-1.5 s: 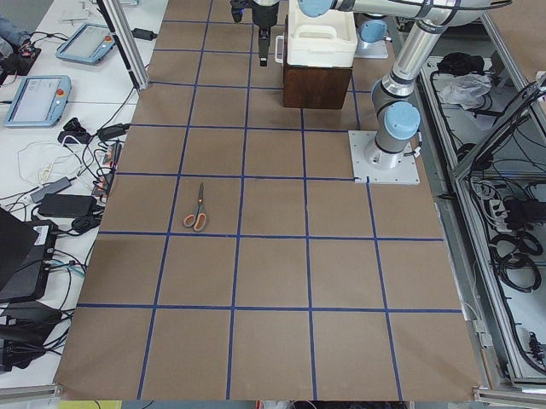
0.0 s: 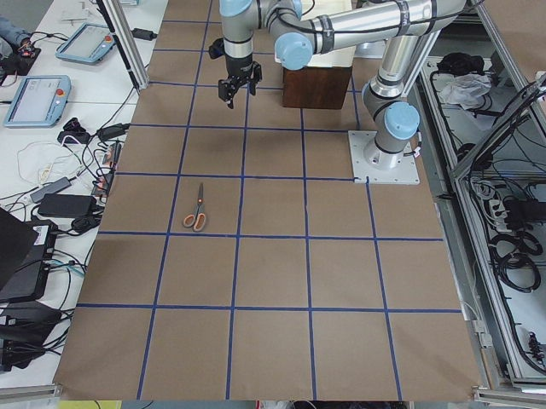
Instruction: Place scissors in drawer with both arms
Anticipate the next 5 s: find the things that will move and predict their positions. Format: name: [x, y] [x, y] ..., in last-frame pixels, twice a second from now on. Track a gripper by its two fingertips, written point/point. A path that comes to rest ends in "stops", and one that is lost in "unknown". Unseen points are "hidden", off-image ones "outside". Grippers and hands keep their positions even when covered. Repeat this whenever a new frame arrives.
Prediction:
robot's left gripper: [232, 105]/[252, 93] [219, 153]/[242, 146] [209, 177]/[232, 175] [208, 186]/[232, 188] [196, 192]/[221, 195] [190, 197]/[213, 201] [190, 205]/[212, 208] [194, 208]/[211, 210] [196, 209]/[210, 211] [198, 209]/[207, 210] [200, 207]/[204, 208]
robot's right gripper: outside [246, 4]/outside [248, 25]/[265, 15] [251, 41]/[269, 33] [254, 50]/[273, 43] [258, 55]/[277, 48] [262, 55]/[280, 47] [264, 56]/[282, 49] [265, 58]/[282, 51] stops

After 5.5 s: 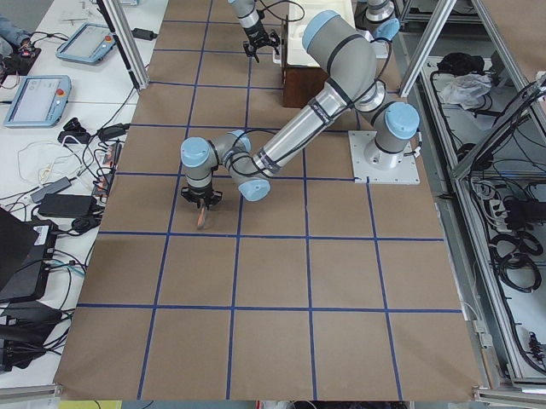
wooden drawer with white handle: [300, 54] [296, 54] [292, 54] [289, 54] [285, 54] [282, 54] [279, 54] [275, 54] [272, 54] [269, 54] [267, 54]
robot's left gripper: [200, 206]/[208, 207] [201, 201]/[219, 203] [206, 205]/[225, 205] [207, 207]/[227, 207] [206, 208]/[225, 208] [208, 213]/[225, 213] [209, 216]/[221, 216] stops
robot's right gripper: [261, 63]/[279, 56] [257, 64]/[275, 57] [252, 63]/[271, 56] [249, 62]/[267, 56] [244, 64]/[263, 57] [241, 63]/[260, 57] [236, 64]/[255, 58] [234, 64]/[252, 57] [231, 65]/[249, 59] [228, 63]/[247, 57] [226, 63]/[244, 57]

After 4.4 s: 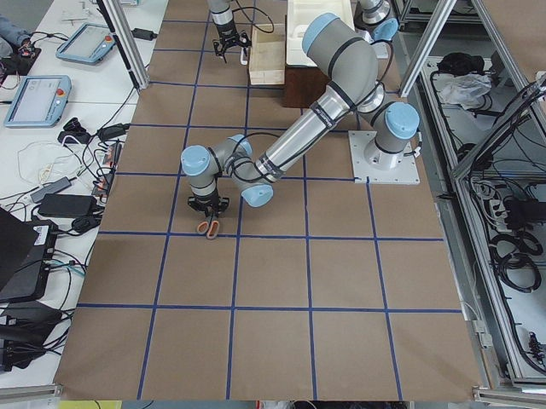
orange-handled scissors: [210, 218] [209, 215] [208, 211] [206, 208] [216, 163] [226, 118] [237, 72] [251, 56] [262, 47] [266, 49] [267, 50]
robot's left gripper: [209, 215]/[217, 215] [210, 215]/[218, 216] [209, 214]/[217, 214] [206, 205]/[214, 205] [207, 159]/[215, 160] [219, 117]/[228, 117] [234, 70]/[242, 71] [251, 50]/[259, 50] [260, 47]/[267, 46] stops
robot's right gripper: [229, 64]/[247, 57] [226, 63]/[245, 57] [224, 63]/[242, 57] [223, 64]/[241, 58] [222, 58]/[241, 52] [220, 33]/[239, 27] [223, 11]/[238, 2] outside outside outside outside

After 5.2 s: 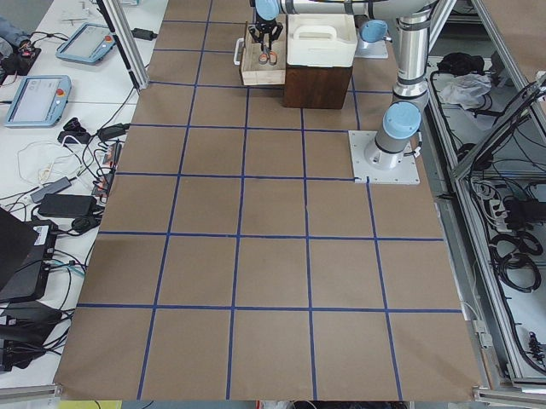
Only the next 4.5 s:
robot's left gripper: [263, 51]/[269, 50] [264, 55]/[271, 54] [266, 57]/[272, 56] [267, 57]/[275, 56] [263, 54]/[276, 51] [253, 46]/[267, 43] [237, 40]/[253, 35] [238, 47]/[252, 33] [252, 50]/[262, 36] [257, 51]/[263, 35]

